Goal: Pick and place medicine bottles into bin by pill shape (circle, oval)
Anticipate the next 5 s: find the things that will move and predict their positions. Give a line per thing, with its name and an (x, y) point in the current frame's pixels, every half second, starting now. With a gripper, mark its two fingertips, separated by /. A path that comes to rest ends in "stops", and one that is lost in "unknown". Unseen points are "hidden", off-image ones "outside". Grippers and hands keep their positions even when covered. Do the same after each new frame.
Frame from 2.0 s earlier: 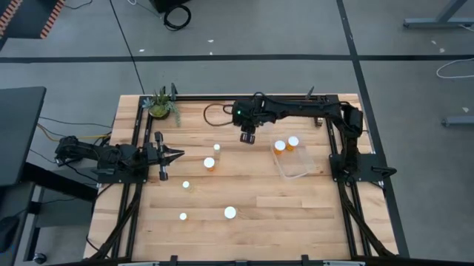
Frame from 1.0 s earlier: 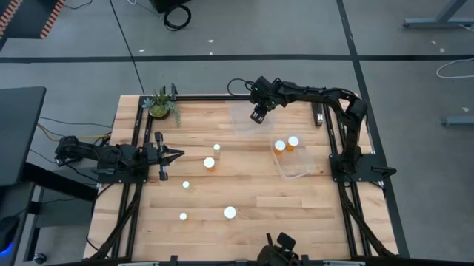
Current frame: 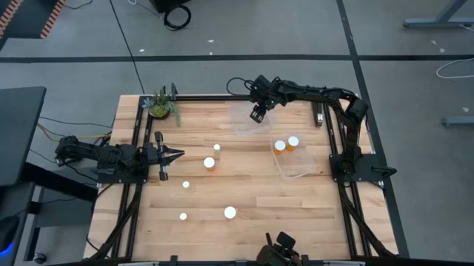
robot's right gripper: (256, 111)/(260, 105) (248, 111)/(251, 105) (235, 137)/(236, 130) (225, 167)/(225, 159) (223, 182)/(222, 173) (221, 201)/(219, 191) (217, 199)/(216, 189) (213, 213)/(211, 204) (219, 217)/(215, 205) (225, 222)/(219, 207) (231, 219)/(227, 206)

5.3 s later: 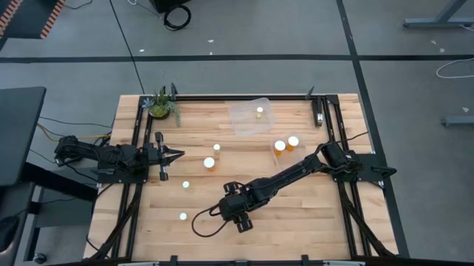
robot's right gripper: (231, 217)/(227, 206) (238, 205)/(236, 193) (259, 181)/(259, 170) (283, 163)/(287, 153) (293, 162)/(298, 153) (294, 160)/(299, 152) (294, 161)/(301, 152) (291, 159)/(297, 150) (282, 160)/(287, 150) (265, 161)/(269, 150) (244, 166)/(246, 154)

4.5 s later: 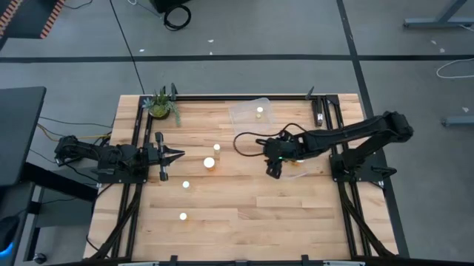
robot's right gripper: (265, 161)/(269, 150) (244, 166)/(246, 154) (231, 170)/(232, 157) (213, 170)/(213, 158) (203, 167)/(202, 153) (202, 171)/(200, 155) (206, 173)/(204, 158) (209, 169)/(208, 157) (212, 168)/(211, 157) (222, 162)/(222, 150) (235, 162)/(235, 150)

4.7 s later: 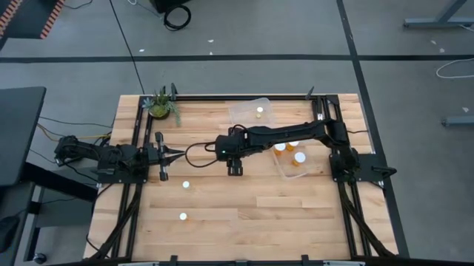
robot's right gripper: (228, 161)/(228, 149) (240, 163)/(241, 151) (251, 165)/(252, 154) (257, 157)/(260, 144) (268, 151)/(272, 139) (283, 160)/(288, 149) (285, 163)/(290, 154) (282, 162)/(287, 153) (282, 164)/(287, 155) (282, 163)/(289, 153) (275, 158)/(281, 147)

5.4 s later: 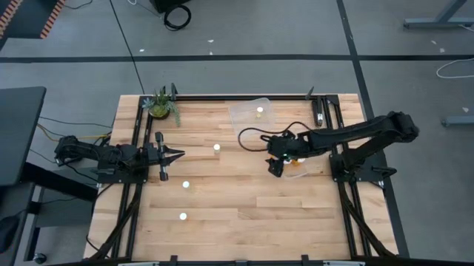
robot's right gripper: (266, 161)/(271, 149) (245, 162)/(249, 149) (232, 157)/(234, 144) (219, 153)/(220, 140) (213, 156)/(212, 143) (213, 156)/(212, 145) (217, 151)/(217, 144) (218, 147)/(218, 141) (221, 142)/(222, 135) (231, 121)/(233, 115) (242, 113)/(245, 107)

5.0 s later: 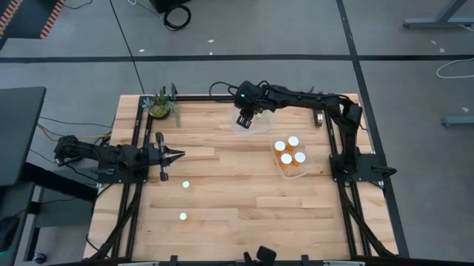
robot's left gripper: (185, 152)/(185, 154) (185, 152)/(185, 154) (185, 152)/(185, 154) (185, 152)/(185, 154) (185, 152)/(185, 154) (185, 152)/(185, 154) (185, 152)/(185, 154) (185, 152)/(185, 154) (184, 154)/(184, 155) (187, 165)/(187, 168) (183, 173)/(183, 179)
robot's right gripper: (242, 113)/(245, 107) (242, 120)/(245, 115) (241, 119)/(244, 114) (241, 119)/(244, 113) (241, 118)/(245, 112) (236, 121)/(239, 114) (226, 141)/(228, 133) (225, 153)/(226, 145) (230, 174)/(231, 166) (241, 174)/(242, 166) (246, 171)/(247, 162)

